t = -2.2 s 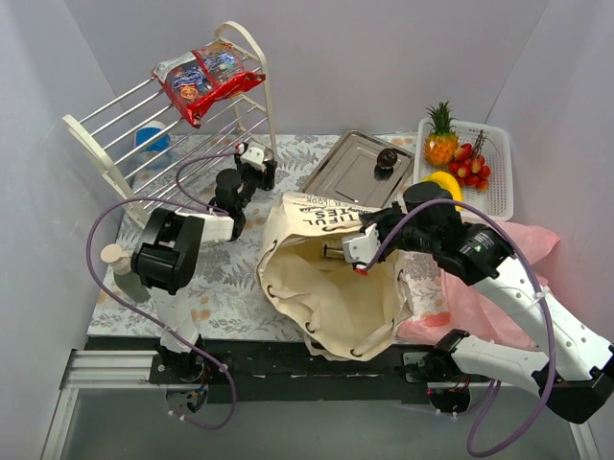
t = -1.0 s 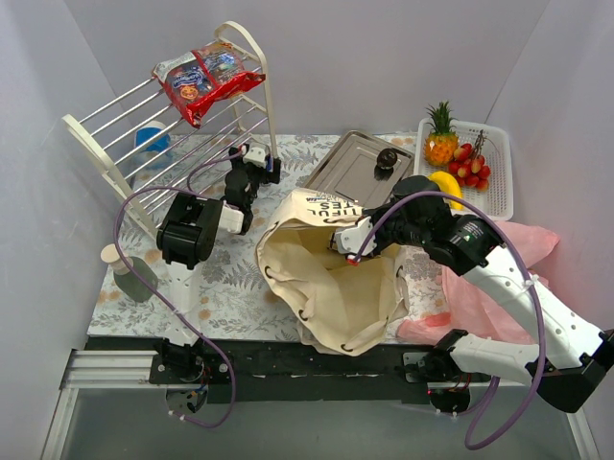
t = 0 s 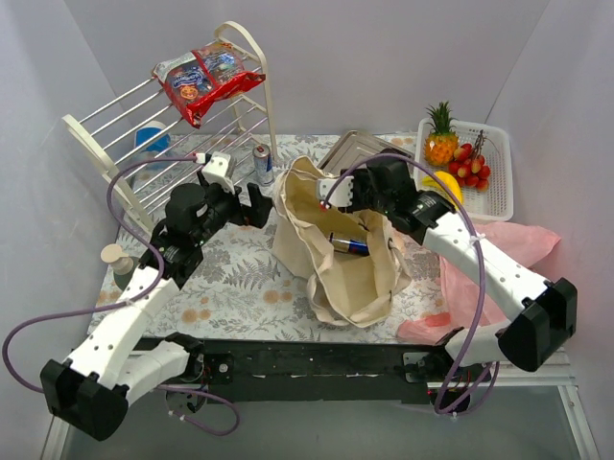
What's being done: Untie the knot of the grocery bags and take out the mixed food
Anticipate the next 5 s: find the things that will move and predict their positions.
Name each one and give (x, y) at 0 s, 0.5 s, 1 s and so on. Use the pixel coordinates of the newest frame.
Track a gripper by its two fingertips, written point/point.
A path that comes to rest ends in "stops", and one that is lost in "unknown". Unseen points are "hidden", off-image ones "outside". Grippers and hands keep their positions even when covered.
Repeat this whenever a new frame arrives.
beige canvas tote bag: (341, 242) (340, 251) (339, 249) (337, 241) (332, 213) (337, 199) (342, 233) (340, 233) (338, 233) (340, 240) (336, 238)
blue and silver drink can: (349, 245) hidden (345, 243) hidden hidden (337, 228) hidden hidden hidden hidden hidden
robot's left gripper: (242, 188)/(275, 199) (260, 201)/(287, 219) (262, 200)/(289, 220) (267, 196)/(293, 215) (267, 193)/(293, 213) (266, 196)/(292, 216) (274, 200)/(297, 220) (289, 169)/(310, 192) (280, 198)/(283, 202) (287, 206)/(288, 209) (290, 206)/(291, 208)
robot's right gripper: (356, 188)/(357, 172) (331, 254)/(325, 221) (348, 274)/(342, 255) (348, 259)/(344, 240) (339, 240)/(338, 219) (335, 229)/(336, 220) (357, 251)/(357, 248) (364, 261)/(364, 243) (358, 244)/(359, 229) (347, 234)/(347, 220) (338, 240)/(337, 222)

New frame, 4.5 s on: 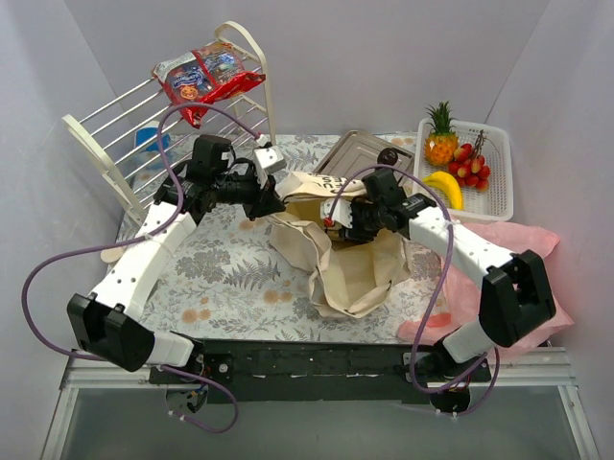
blue and silver drink can: hidden hidden hidden (349, 202) (344, 198) (336, 191) (323, 185) (312, 179) (302, 181) (296, 182) (293, 184)
robot's left gripper: (286, 207)/(287, 209) (290, 206)/(291, 208) (294, 204)/(295, 206) (310, 196)/(311, 197) (298, 180)/(310, 197) (286, 145)/(300, 153) (302, 177)/(304, 165) (302, 183)/(299, 170) (303, 175)/(301, 166) (303, 177)/(301, 169) (304, 177)/(303, 171)
robot's right gripper: (349, 234)/(349, 220) (338, 240)/(337, 222) (347, 241)/(345, 223) (361, 242)/(360, 221) (344, 194)/(348, 171) (347, 204)/(345, 189) (327, 192)/(325, 184) (318, 187)/(314, 179) (306, 190)/(302, 183) (301, 191)/(296, 184) (299, 192)/(294, 185)

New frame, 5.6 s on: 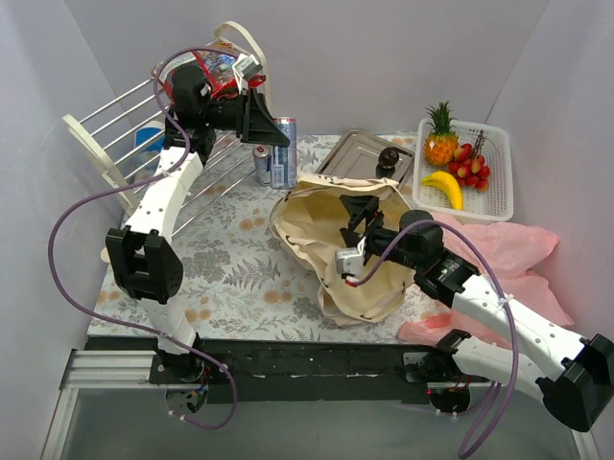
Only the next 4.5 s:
blue and silver drink can: (283, 153) (249, 146) (243, 186) (240, 204) (246, 197) (247, 189) (248, 186) (250, 183) stops
robot's left gripper: (293, 141)/(290, 140) (245, 122)/(252, 127) (236, 172)/(253, 182) (238, 187)/(256, 193) (240, 184)/(257, 188) (233, 180)/(251, 182) (235, 179)/(253, 182) (241, 168)/(258, 171) (241, 163)/(269, 170) (246, 160)/(276, 174)
robot's right gripper: (340, 228)/(340, 198) (332, 178)/(349, 140) (322, 201)/(334, 172) (336, 183)/(356, 153) (338, 174)/(359, 145) (334, 173)/(354, 144) (330, 170)/(350, 141) (332, 174)/(351, 145) (331, 171)/(351, 142) (350, 158)/(379, 135)

